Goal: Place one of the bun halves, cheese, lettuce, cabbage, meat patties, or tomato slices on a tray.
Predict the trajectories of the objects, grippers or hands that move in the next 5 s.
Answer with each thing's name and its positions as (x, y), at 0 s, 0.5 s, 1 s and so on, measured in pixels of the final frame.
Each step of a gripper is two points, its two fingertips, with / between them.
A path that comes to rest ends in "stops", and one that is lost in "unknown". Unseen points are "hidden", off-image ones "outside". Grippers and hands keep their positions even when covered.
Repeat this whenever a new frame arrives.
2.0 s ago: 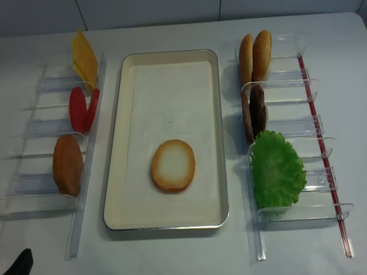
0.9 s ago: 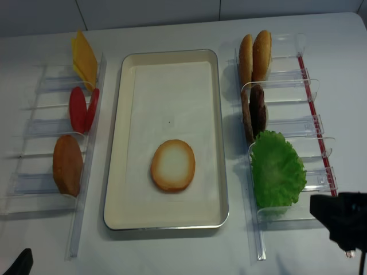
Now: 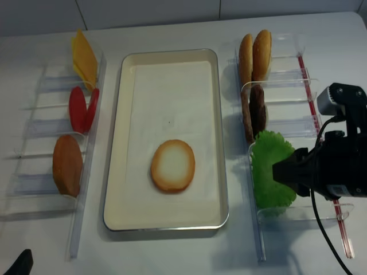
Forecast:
round green lettuce leaf: (276, 170) (275, 170) (264, 150) (211, 149) (167, 151) (158, 158) (165, 163) (173, 163) stops
right gripper: (274, 172)/(290, 183) (276, 168)/(279, 171) (267, 144)/(270, 147) (213, 140)/(215, 144) (164, 134)/(167, 138) (150, 138)/(158, 148) (158, 148)/(172, 156) (166, 153)/(181, 158) (168, 153)/(183, 160) (171, 140)/(185, 154) (193, 135)/(206, 152)

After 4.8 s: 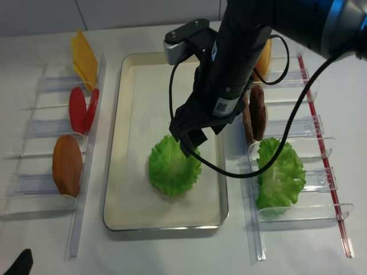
right gripper: (173, 133)/(186, 151) (225, 139)/(236, 155) (264, 143)/(274, 158) outside outside outside outside outside outside outside outside

